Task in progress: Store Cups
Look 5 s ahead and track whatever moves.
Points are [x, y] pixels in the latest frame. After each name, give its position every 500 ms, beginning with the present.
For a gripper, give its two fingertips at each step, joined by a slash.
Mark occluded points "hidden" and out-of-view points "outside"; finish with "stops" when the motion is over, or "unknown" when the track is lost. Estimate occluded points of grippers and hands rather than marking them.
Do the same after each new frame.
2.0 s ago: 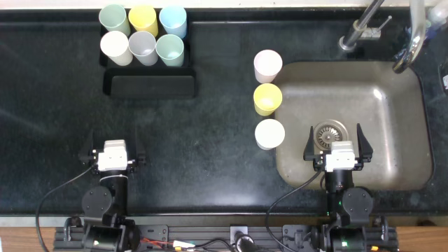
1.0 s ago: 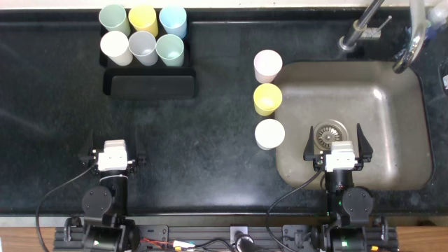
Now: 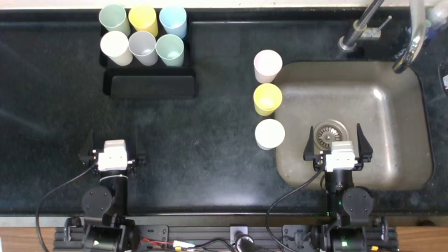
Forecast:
pink cup: [268, 67] [268, 67] [268, 67] [268, 67] [268, 67] [268, 67] [268, 67] [262, 65] [197, 68] [131, 71] [98, 65]
left gripper: [92, 128]/[137, 125] [115, 124]/[148, 122] [199, 6]/[225, 14] [242, 55]/[272, 55] [233, 58]/[263, 59] [237, 63]/[262, 64] [251, 65]/[256, 66] [246, 65]/[251, 66] [181, 71]/[186, 71] [116, 77]/[120, 77] [81, 76]/[85, 75]

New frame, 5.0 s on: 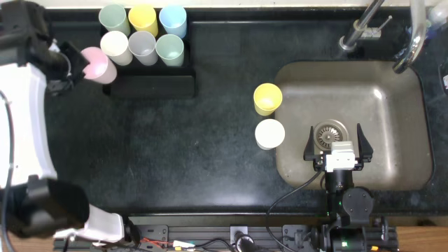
pink cup: [98, 65] [115, 67] [116, 71] [117, 74] stops
yellow cup: [267, 99] [267, 99] [267, 99] [267, 99] [267, 99] [267, 99] [267, 99] [267, 99] [263, 99] [246, 84] [173, 66]
left gripper: [81, 76]/[85, 75] [98, 74]/[103, 72] [100, 76]/[105, 74] [97, 81]/[109, 73] [94, 86]/[114, 72] [124, 73]/[147, 57] [238, 97]/[260, 94] [241, 103]/[264, 103] [245, 106]/[256, 106] [230, 92]/[235, 92] [158, 75]/[163, 73]

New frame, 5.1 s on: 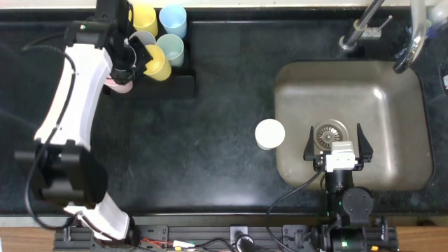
yellow cup: [155, 63] [146, 71] [145, 73] [146, 76] stops
left gripper: [141, 71]/[146, 69] [135, 76]/[140, 74] [136, 77]/[141, 75] [134, 80]/[144, 74] [116, 93]/[144, 71] [95, 104]/[122, 85] [97, 115]/[130, 105] [99, 127]/[138, 124] [99, 129]/[140, 128] stops

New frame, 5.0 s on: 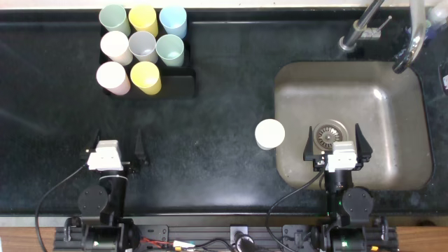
white cup: [270, 134] [270, 134] [270, 134] [270, 134] [271, 134] [257, 116] [182, 54] [181, 73] [181, 85] stops
right gripper: [311, 126]/[357, 123] [311, 137]/[354, 130] [286, 139]/[320, 128] [279, 137]/[304, 124] [282, 131]/[287, 129] [269, 117]/[274, 115] [202, 60]/[206, 58] [194, 74]/[199, 72] [189, 82]/[194, 80] stops

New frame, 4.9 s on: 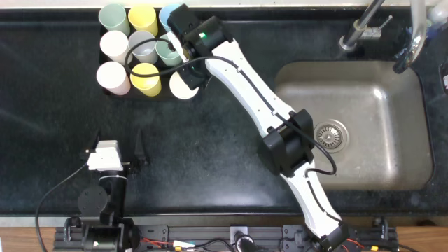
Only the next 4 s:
white cup: [184, 84] [179, 81] [174, 80] stops
right gripper: [191, 81]/[196, 79] [187, 83]/[200, 75] [213, 78]/[241, 63] [269, 71]/[300, 64] [291, 94]/[321, 96] [313, 117]/[342, 129] [325, 124]/[354, 140] [330, 122]/[362, 136] [335, 119]/[369, 132]

